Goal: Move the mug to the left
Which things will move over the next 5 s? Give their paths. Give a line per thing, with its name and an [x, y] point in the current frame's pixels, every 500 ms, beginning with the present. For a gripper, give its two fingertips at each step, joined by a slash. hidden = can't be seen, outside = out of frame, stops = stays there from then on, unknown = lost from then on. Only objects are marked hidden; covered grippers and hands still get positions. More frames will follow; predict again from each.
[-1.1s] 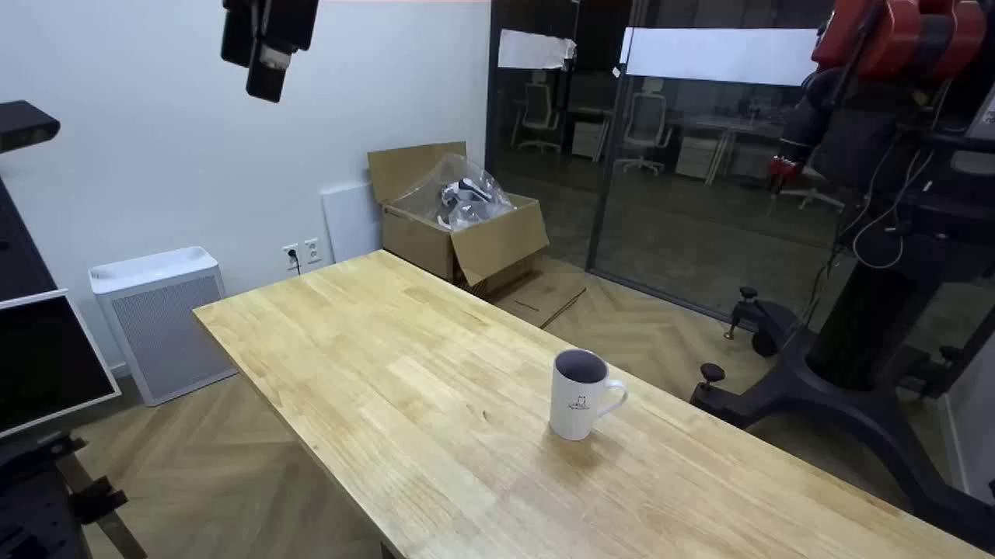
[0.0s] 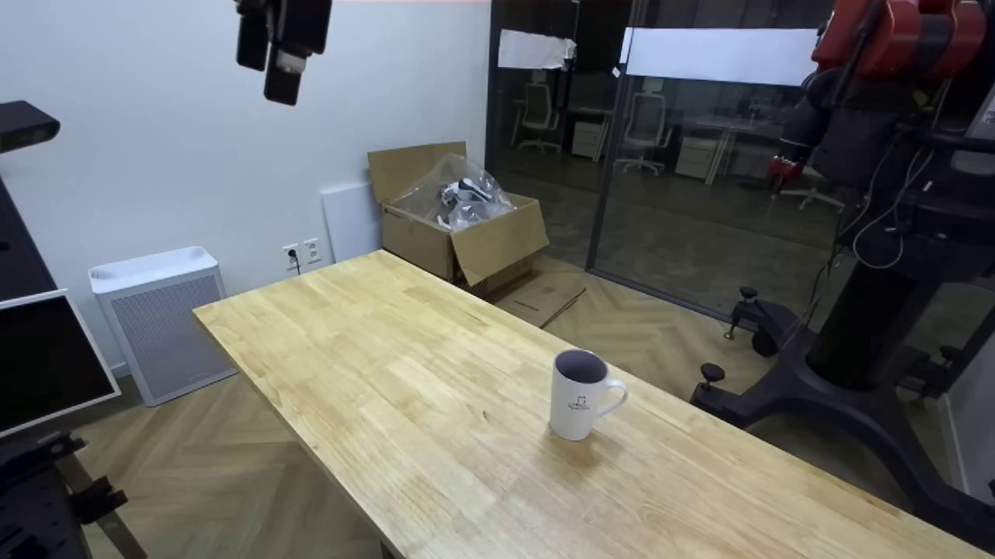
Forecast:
gripper: [282, 99]/[253, 67] [474, 145]/[426, 127] [542, 200]/[488, 183] [589, 226]/[525, 214] [591, 281]/[525, 262] [604, 288]/[540, 271] [607, 332]/[549, 316] [592, 361]/[538, 343] [585, 378]/[533, 358] [579, 385]/[539, 369] [568, 384]/[554, 379]

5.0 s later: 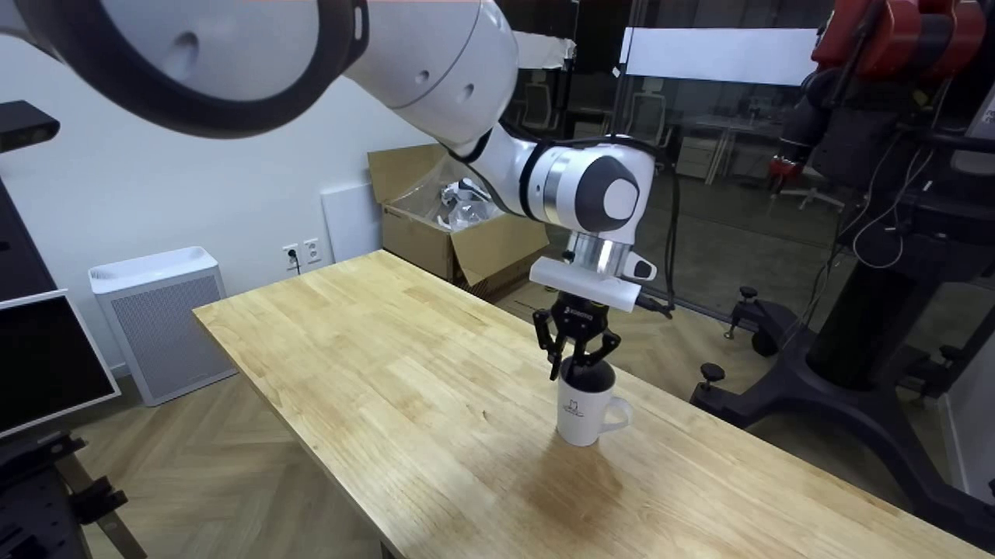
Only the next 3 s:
white mug: [588, 402] [563, 408] [542, 404] [522, 395] [503, 386] [496, 384] [493, 384]
gripper: [568, 384]/[554, 379] [552, 382]/[547, 380] [511, 370]/[506, 368] [486, 360]/[482, 357] [482, 356]/[478, 353] [486, 356]/[474, 349] [501, 352]/[470, 334]

